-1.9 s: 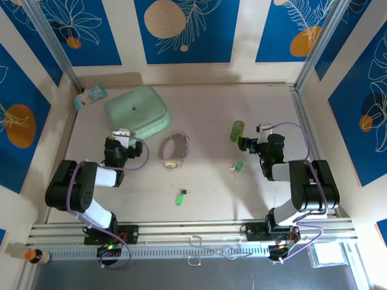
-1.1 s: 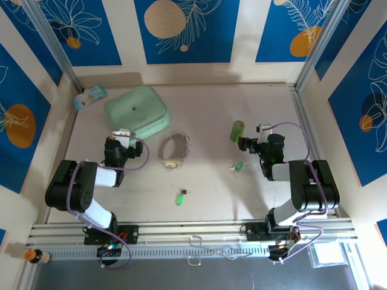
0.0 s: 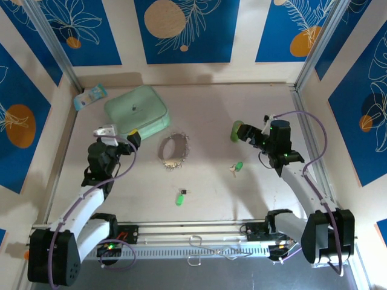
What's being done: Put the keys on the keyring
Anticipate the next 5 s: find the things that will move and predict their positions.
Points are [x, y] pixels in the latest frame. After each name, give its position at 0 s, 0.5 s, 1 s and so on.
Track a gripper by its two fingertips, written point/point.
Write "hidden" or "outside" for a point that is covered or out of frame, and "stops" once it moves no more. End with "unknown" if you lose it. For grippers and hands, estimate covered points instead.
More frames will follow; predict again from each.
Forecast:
large metal keyring plate: [174, 151] [174, 151] [174, 151] [174, 151] [174, 150] [172, 149] [163, 144] [180, 147] [195, 158] [196, 164] [196, 167]
robot's left gripper: [114, 131]/[135, 130] [144, 160]/[162, 158] [154, 166]/[165, 164] [160, 164]/[166, 163] [165, 164]/[165, 164] [166, 154]/[166, 154] [169, 140]/[169, 140] [180, 145]/[180, 146] [191, 157]/[191, 157] [193, 161]/[193, 161] [194, 165]/[194, 166]
robot's right gripper: [241, 129]/[257, 136] [205, 150]/[220, 149] [194, 160]/[206, 159] [194, 161]/[205, 160] [195, 161]/[205, 160] [197, 157]/[206, 155] [202, 144]/[211, 141] [213, 137]/[223, 133] [206, 155]/[211, 146] [197, 172]/[198, 166] [197, 168]/[199, 162]

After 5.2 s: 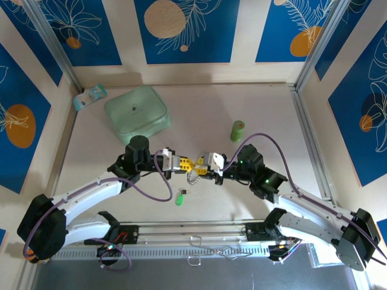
large metal keyring plate: [196, 168] [194, 171] [193, 174] [191, 177] [194, 178] [195, 178] [195, 176] [194, 176] [193, 176] [194, 175] [199, 177]
robot's left gripper: [194, 166]/[194, 166] [193, 163]/[193, 167] [187, 165]/[187, 172] [191, 168]/[191, 171] [193, 170]/[193, 170] [196, 170]/[196, 170] [196, 170]/[196, 170] [195, 169]/[195, 173] [192, 169]/[192, 171] [194, 170]/[194, 170] [195, 169]/[195, 169]
robot's right gripper: [195, 169]/[196, 163] [195, 166]/[195, 166] [197, 168]/[198, 168] [195, 169]/[195, 169] [197, 174]/[199, 163] [198, 173]/[199, 167] [198, 172]/[198, 169] [197, 172]/[197, 171] [196, 170]/[196, 169] [200, 170]/[201, 163] [196, 169]/[196, 165]

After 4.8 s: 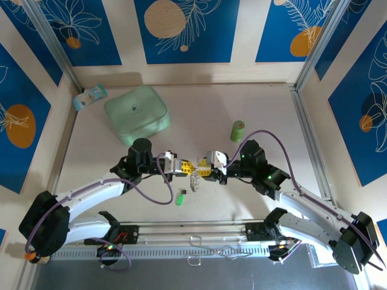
large metal keyring plate: [195, 175] [204, 179] [187, 176] [190, 177] [190, 176] [190, 176] [191, 176] [191, 173] [193, 158] [186, 168] [187, 164]
robot's left gripper: [194, 169]/[194, 170] [195, 170]/[195, 170] [190, 166]/[190, 172] [190, 169]/[190, 170] [190, 168]/[190, 169] [190, 167]/[190, 167] [190, 165]/[191, 169] [191, 169]/[191, 169] [188, 152]/[188, 152] [186, 153]/[186, 154] [189, 155]/[189, 156]
robot's right gripper: [198, 171]/[198, 165] [195, 168]/[195, 168] [195, 167]/[195, 166] [193, 169]/[193, 169] [194, 174]/[195, 168] [193, 169]/[194, 164] [193, 168]/[193, 168] [193, 169]/[193, 169] [200, 161]/[204, 154] [230, 169]/[236, 169] [235, 169]/[241, 170]

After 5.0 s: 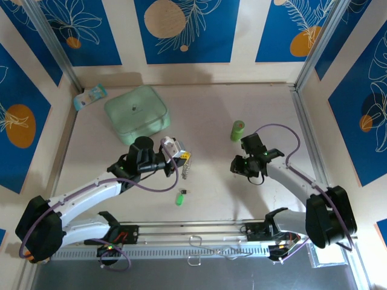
large metal keyring plate: [187, 164] [190, 163] [172, 149] [163, 144] [160, 145] [157, 146] [156, 149] [154, 149] [159, 151] [164, 154] [169, 156]
robot's left gripper: [189, 155]/[189, 156] [189, 155]/[189, 156] [175, 142]/[175, 142] [154, 136]/[154, 136] [149, 138]/[149, 138] [150, 138]/[150, 138] [150, 138]/[150, 138] [151, 138]/[151, 138] [151, 138]/[151, 138] [152, 138]/[153, 138] [166, 145]/[166, 145]
robot's right gripper: [235, 169]/[241, 170] [234, 160]/[240, 162] [216, 166]/[222, 166] [185, 192]/[193, 189] [179, 192]/[185, 189] [183, 193]/[186, 191] [183, 193]/[185, 191] [184, 193]/[186, 191] [184, 192]/[184, 192] [186, 188]/[187, 188] [207, 165]/[208, 165]

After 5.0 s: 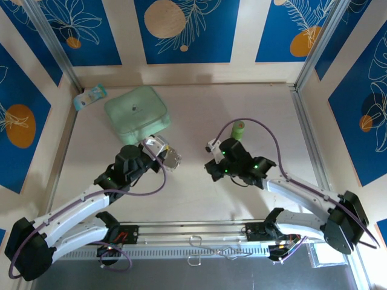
large metal keyring plate: [169, 156] [178, 166] [180, 169] [182, 170] [183, 172] [184, 173] stops
black-headed key with green tag: hidden [203, 167] [203, 168] [202, 168] [202, 169] [195, 169] [189, 171] stops
robot's left gripper: [166, 145]/[166, 145] [178, 156]/[178, 156] [181, 160]/[181, 160] [182, 163]/[182, 163] [182, 164]/[182, 164] [183, 166]/[183, 166] stops
robot's right gripper: [207, 166]/[207, 165] [205, 163]/[205, 163] [204, 163]/[204, 163] [204, 164]/[204, 164] [203, 164]/[203, 164] [196, 166]/[196, 166] [189, 167]/[189, 166] [190, 165]/[190, 164] [190, 164]/[192, 160] [197, 160]/[201, 152] [198, 162]/[201, 153]

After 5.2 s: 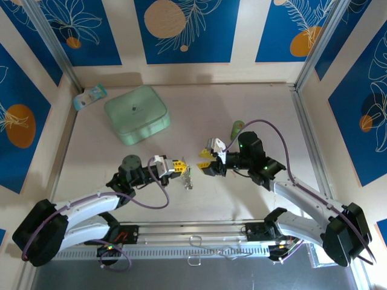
robot's right gripper: [198, 165]/[200, 156] [192, 170]/[193, 161] [189, 167]/[189, 167] [189, 166]/[189, 166] [189, 169]/[189, 169] [195, 171]/[196, 162] [193, 173]/[193, 167] [193, 169]/[193, 168] [194, 171]/[195, 165] [197, 170]/[198, 162] [195, 172]/[195, 164]

